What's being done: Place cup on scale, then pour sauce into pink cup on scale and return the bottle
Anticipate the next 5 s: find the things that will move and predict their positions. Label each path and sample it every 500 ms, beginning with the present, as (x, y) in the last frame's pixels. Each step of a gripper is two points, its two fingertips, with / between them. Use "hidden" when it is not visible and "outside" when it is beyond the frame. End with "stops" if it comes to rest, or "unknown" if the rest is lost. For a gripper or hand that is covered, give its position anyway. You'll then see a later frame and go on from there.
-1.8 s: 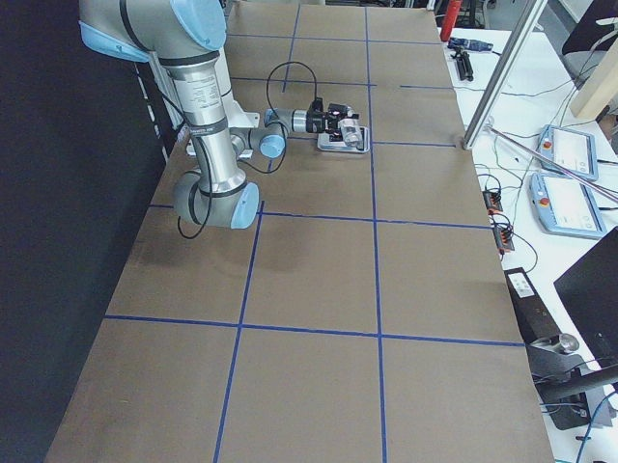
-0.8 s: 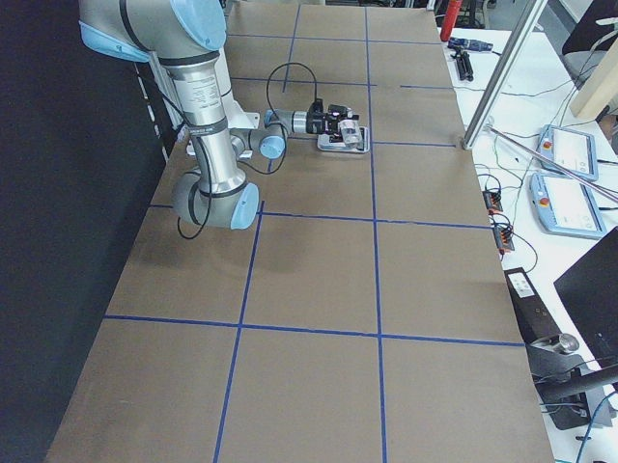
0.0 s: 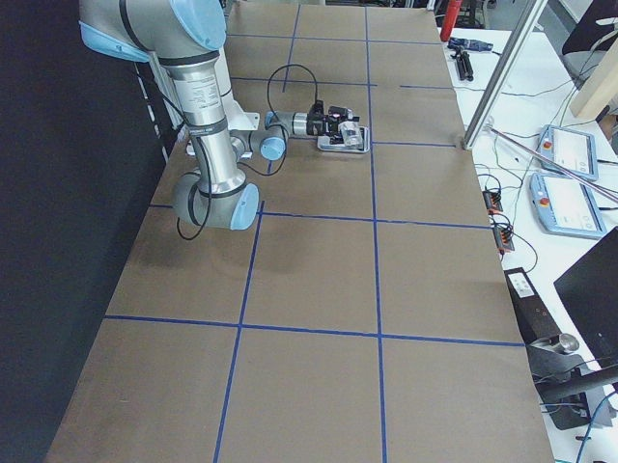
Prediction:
clear glass sauce bottle: (350, 130) (350, 130) (350, 129) (350, 129) (350, 128) (351, 127) (351, 125) (356, 128) (361, 132) (364, 140) (362, 157)
robot's right gripper: (359, 135)/(360, 121) (359, 135)/(360, 121) (359, 134)/(360, 120) (359, 134)/(360, 120) (359, 133)/(360, 120) (359, 130)/(360, 120) (359, 127)/(362, 124) (362, 129)/(366, 130) (369, 131)/(373, 136) (373, 138)/(375, 148) (371, 153)/(372, 166)

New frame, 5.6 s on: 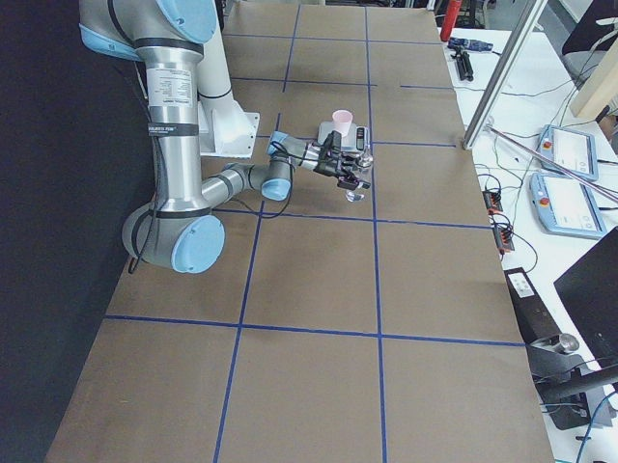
clear glass sauce bottle: (360, 177) (360, 190) (359, 196) (358, 197) (358, 198) stops
robot's right gripper: (370, 174)/(370, 186) (370, 188)/(369, 201) (369, 193)/(368, 206) (368, 193)/(368, 206) (367, 195)/(367, 208) (367, 195)/(367, 208) (364, 193)/(364, 211) (363, 190)/(363, 209) (351, 188)/(351, 206) (339, 190)/(340, 208) (325, 182)/(327, 201)

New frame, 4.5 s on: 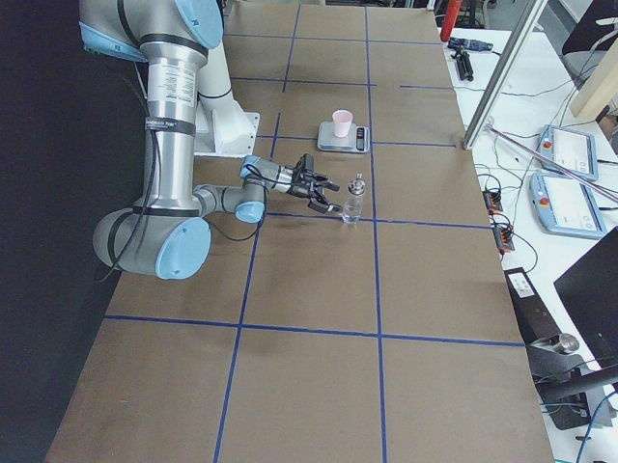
robot's right gripper: (339, 190)/(340, 209) (325, 182)/(327, 201) (323, 159)/(326, 179) (338, 158)/(341, 178) (346, 189)/(352, 212) (337, 240)/(345, 271) (318, 268)/(322, 303) (317, 279)/(320, 315) (309, 288)/(310, 323) stops

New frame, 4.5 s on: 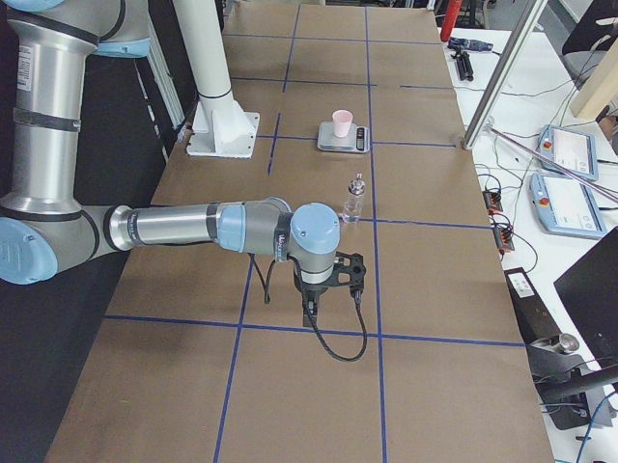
robot's right gripper: (311, 285)/(310, 320) (312, 287)/(309, 322) (327, 296)/(324, 331) (334, 297)/(330, 332) (335, 297)/(332, 332) (336, 295)/(332, 330) stops

